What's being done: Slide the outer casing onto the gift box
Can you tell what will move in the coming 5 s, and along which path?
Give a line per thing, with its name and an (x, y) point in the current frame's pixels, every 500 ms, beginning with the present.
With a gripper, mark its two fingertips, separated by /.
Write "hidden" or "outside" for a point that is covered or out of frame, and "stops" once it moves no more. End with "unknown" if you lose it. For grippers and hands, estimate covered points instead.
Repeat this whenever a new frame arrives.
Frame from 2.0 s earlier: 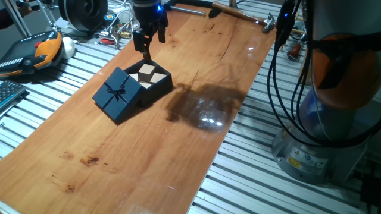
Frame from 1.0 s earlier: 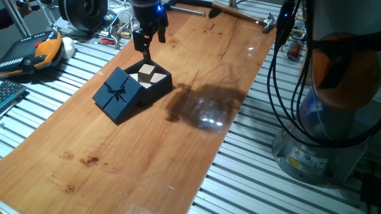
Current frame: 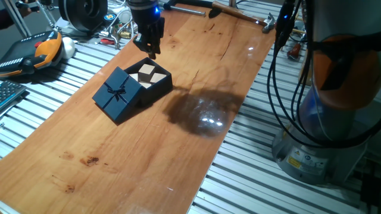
gripper: (153, 58)/(157, 53) (154, 59)/(154, 59) (152, 63)/(152, 63) (148, 68)/(148, 68) (146, 72)/(146, 72) (142, 76)/(142, 76) (138, 80)/(138, 80) (138, 80)/(138, 80) (138, 81)/(138, 81) (138, 81)/(138, 81) (133, 86)/(133, 86)

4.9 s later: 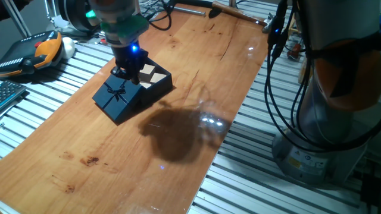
gripper: (134, 84)/(134, 84) (125, 96)/(125, 96) (119, 102)/(119, 102) (116, 106)/(116, 106) (113, 109)/(113, 109) (111, 112)/(111, 112) (110, 115)/(110, 115) stops

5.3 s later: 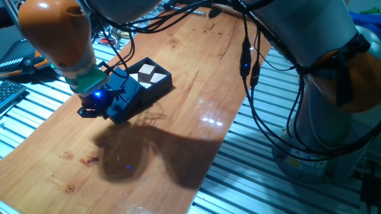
gripper: (105, 116)/(105, 116) (103, 118)/(103, 118) (99, 118)/(99, 118) (97, 117)/(97, 117) (97, 116)/(97, 116) (99, 113)/(99, 113) (101, 114)/(101, 114) stops

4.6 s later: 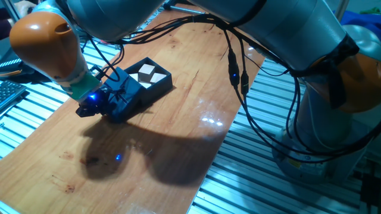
dark blue gift box lid with bow: (118, 95) (120, 94) (121, 93) (122, 93) (123, 92) (124, 90) (125, 90) (126, 89) (127, 88) stops
gripper: (101, 113)/(101, 113) (102, 111)/(102, 111) (103, 110)/(103, 110) (105, 110)/(105, 110) (106, 110)/(106, 110) (108, 107)/(108, 107) (108, 107)/(108, 107) (110, 107)/(110, 107) (111, 106)/(111, 106) (111, 104)/(111, 104) (111, 102)/(111, 102)

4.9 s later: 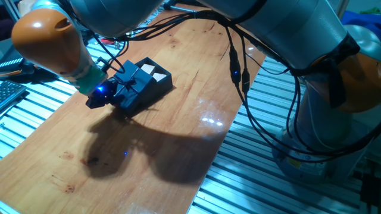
dark blue gift box lid with bow: (129, 87) (131, 86) (133, 85) (135, 84) (136, 83) (137, 82) (138, 81) (140, 81) (141, 80) (142, 79) (143, 78)
gripper: (111, 102)/(111, 102) (111, 100)/(111, 100) (112, 98)/(112, 98) (112, 96)/(112, 96) (113, 95)/(113, 95) (114, 94)/(114, 94) (115, 92)/(115, 92) (116, 90)/(116, 90) (117, 90)/(117, 90) (118, 89)/(118, 89) (120, 87)/(120, 87)

